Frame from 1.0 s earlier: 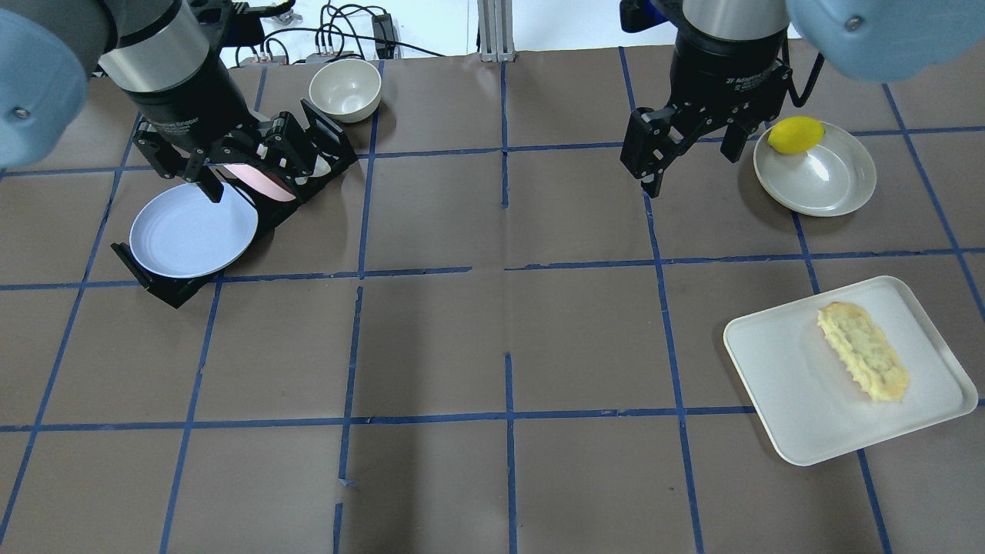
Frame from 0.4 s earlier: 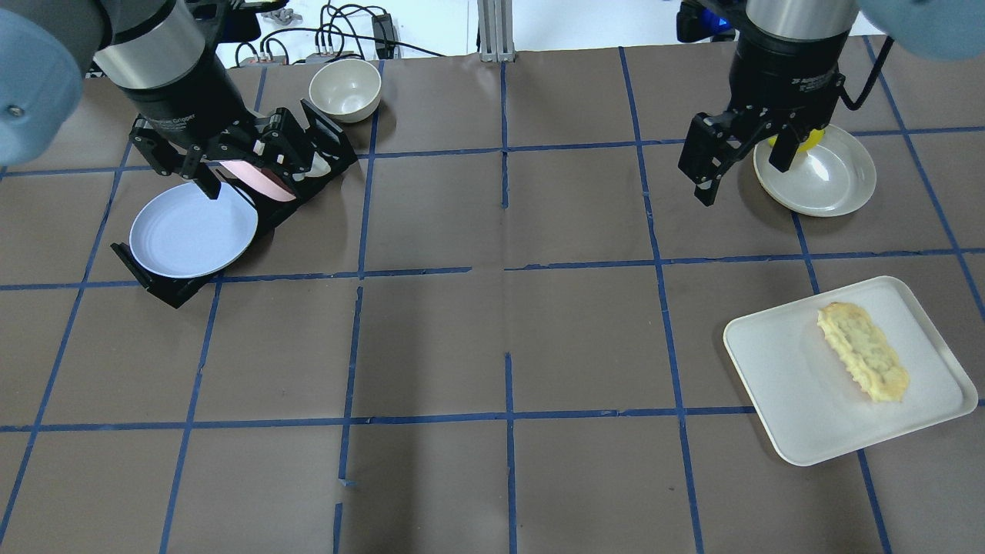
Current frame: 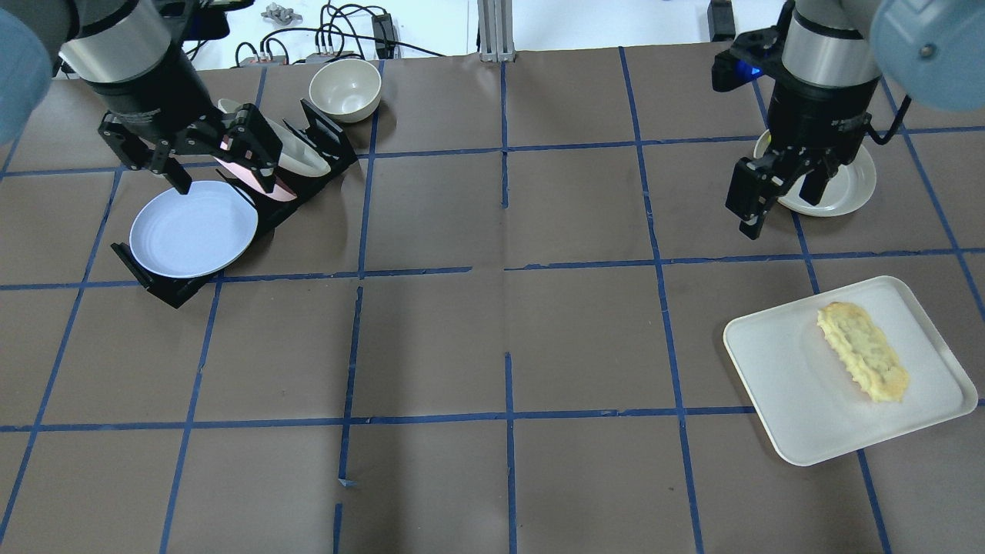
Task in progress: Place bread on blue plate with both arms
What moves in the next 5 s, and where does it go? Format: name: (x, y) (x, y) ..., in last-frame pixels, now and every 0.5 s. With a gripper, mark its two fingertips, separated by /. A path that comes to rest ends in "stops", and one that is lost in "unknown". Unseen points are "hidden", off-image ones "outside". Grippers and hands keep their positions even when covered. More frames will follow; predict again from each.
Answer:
blue plate: (194, 229) (194, 229) (194, 229) (194, 229) (194, 229) (194, 229) (192, 229) (179, 228) (162, 231) (216, 246) (331, 253)
long yellow bread: (863, 351) (863, 351) (863, 351) (864, 351) (865, 351) (866, 318) (810, 292) (701, 321) (688, 333) (690, 340) (692, 340)
robot's left gripper: (189, 187)/(266, 186) (99, 187)/(166, 189) (60, 195)/(115, 200) (85, 198)/(128, 199) (122, 217)/(155, 208) (141, 229)/(162, 222) (148, 225)/(150, 224) (132, 221)/(135, 220) (100, 219)/(103, 219) (138, 235)/(142, 235) (268, 241)/(273, 241)
robot's right gripper: (749, 235)/(808, 204) (813, 307)/(866, 283) (824, 342)/(880, 324) (823, 339)/(875, 322) (842, 333)/(864, 326) (875, 300)/(882, 298) (802, 253)/(809, 251) (690, 275)/(698, 274) (675, 286)/(683, 286) (676, 295)/(684, 294) (678, 294)/(686, 293)

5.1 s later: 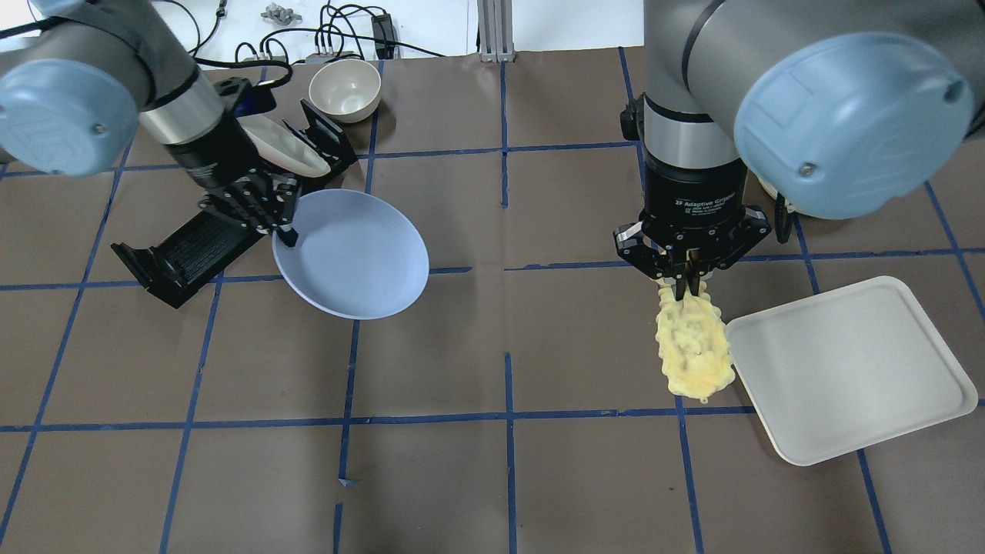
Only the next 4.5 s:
blue plate: (351, 254) (452, 249) (496, 257) (505, 269) stops
long yellow bread: (693, 340) (685, 325) (648, 296) (580, 265) (530, 249) (508, 238) stops
robot's left gripper: (288, 240)/(293, 240) (395, 238)/(399, 237) (441, 248)/(445, 248) (438, 250)/(456, 248) (378, 220)/(431, 215) (298, 213)/(361, 212) (268, 209)/(338, 209) (253, 193)/(325, 194) (221, 183)/(298, 182) (213, 178)/(290, 176)
robot's right gripper: (679, 294)/(687, 293) (673, 281)/(681, 280) (634, 253)/(641, 251) (574, 230)/(580, 230) (526, 217)/(532, 217) (493, 215)/(506, 214) (493, 195)/(546, 191) (604, 174)/(670, 162) (658, 231)/(728, 219) (657, 234)/(728, 223)

